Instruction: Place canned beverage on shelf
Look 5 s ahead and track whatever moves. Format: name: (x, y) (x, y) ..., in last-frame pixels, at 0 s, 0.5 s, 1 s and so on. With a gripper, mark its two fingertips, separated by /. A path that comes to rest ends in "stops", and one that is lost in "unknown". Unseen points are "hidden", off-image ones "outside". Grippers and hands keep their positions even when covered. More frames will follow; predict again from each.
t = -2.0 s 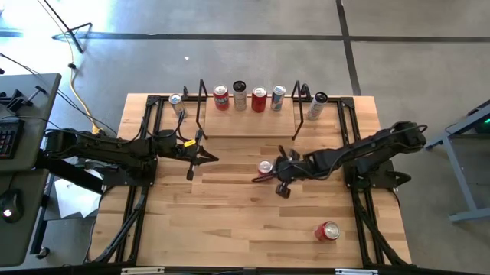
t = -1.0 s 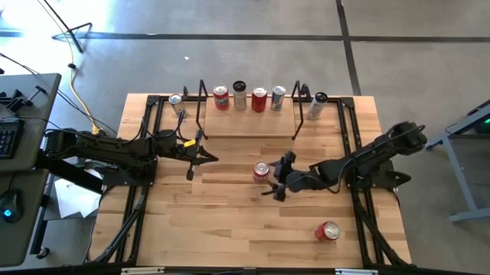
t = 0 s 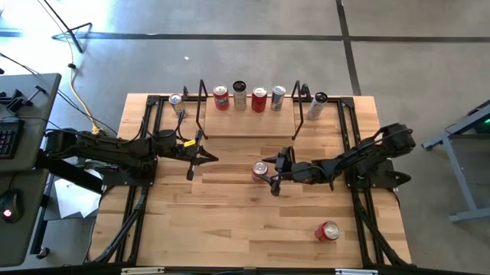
red and silver soda can: (259, 172) (258, 172) (251, 164) (237, 145) (217, 121) (218, 118) (217, 120) stops
robot's left gripper: (219, 160)/(219, 160) (219, 160)/(219, 160) (218, 161)/(218, 161) (206, 155)/(206, 155) (202, 154)/(202, 154) stops
robot's right gripper: (257, 175)/(261, 161) (255, 175)/(259, 161) (254, 173)/(257, 162) (234, 147)/(237, 135) (212, 120)/(215, 110) (214, 115)/(217, 105) (213, 117)/(217, 105) (210, 124)/(214, 110) (214, 117)/(219, 104) (211, 123)/(215, 109) (215, 114)/(221, 102)

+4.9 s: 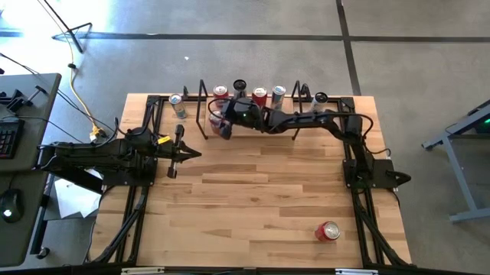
robot's right gripper: (213, 118)/(219, 105) (215, 111)/(221, 98) (230, 121)/(233, 111) (250, 144)/(250, 144) (292, 121)/(292, 121) (314, 107)/(318, 105) (313, 101)/(326, 98) (310, 98)/(323, 96) (312, 94)/(325, 92) (312, 96)/(325, 95) (312, 98)/(323, 97)

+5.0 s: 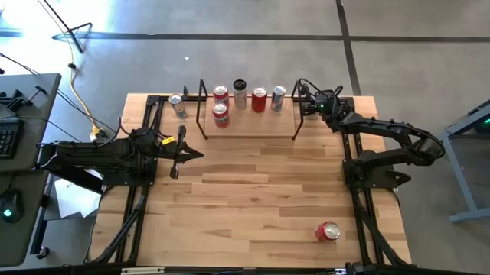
silver can with black top: (315, 106) (315, 105) (326, 104) (303, 103) (278, 104) (241, 110) stops
robot's right gripper: (312, 98)/(323, 97) (313, 97)/(324, 95) (323, 93)/(335, 92) (321, 80)/(334, 77) (266, 100)/(278, 92) (232, 109)/(242, 100) (231, 110)/(241, 102) (233, 106)/(243, 100) stops

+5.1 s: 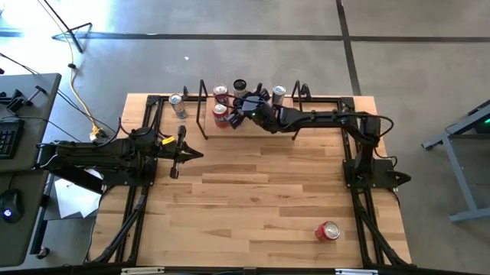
robot's right gripper: (230, 105)/(242, 95) (240, 114)/(244, 109) (239, 125)/(240, 125) (289, 189)/(289, 189) (329, 229)/(333, 225) (324, 235)/(336, 225) stops

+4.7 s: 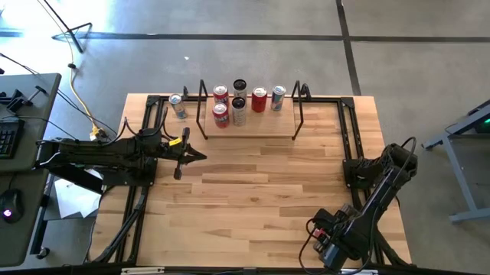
red cola can: (327, 231) hidden hidden hidden (327, 231) (327, 231) (327, 231) (326, 230) (322, 227) (319, 225) (293, 187)
robot's right gripper: (325, 235)/(335, 223) (327, 235)/(336, 223) (317, 226)/(327, 216) (330, 234)/(341, 224) (346, 236)/(347, 235) (341, 238)/(342, 237) (328, 239)/(338, 233) (327, 235)/(341, 227) (325, 235)/(337, 226) (320, 229)/(329, 220) (297, 200)/(307, 192)

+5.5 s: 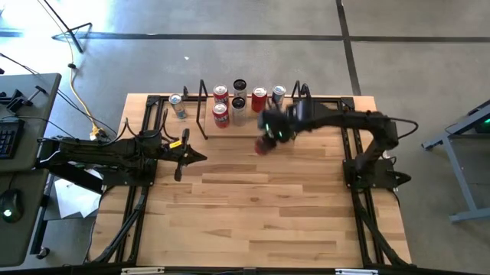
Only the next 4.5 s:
red cola can: (266, 143) (254, 124) (257, 121) (259, 119) stops
robot's left gripper: (207, 158)/(207, 158) (207, 158)/(207, 158) (207, 158)/(207, 158) (207, 158)/(207, 158) (207, 158)/(207, 158) (207, 158)/(207, 158) (207, 158)/(207, 158) (206, 147)/(206, 147) (179, 105)/(179, 105) (175, 97)/(175, 98)
robot's right gripper: (267, 143)/(277, 137) (255, 121)/(264, 116) (257, 116)/(266, 110) (256, 114)/(266, 108) (253, 113)/(263, 105) (251, 97)/(258, 89) (229, 117)/(229, 117) (240, 155)/(240, 155) (258, 173)/(258, 173) (260, 178)/(260, 178)

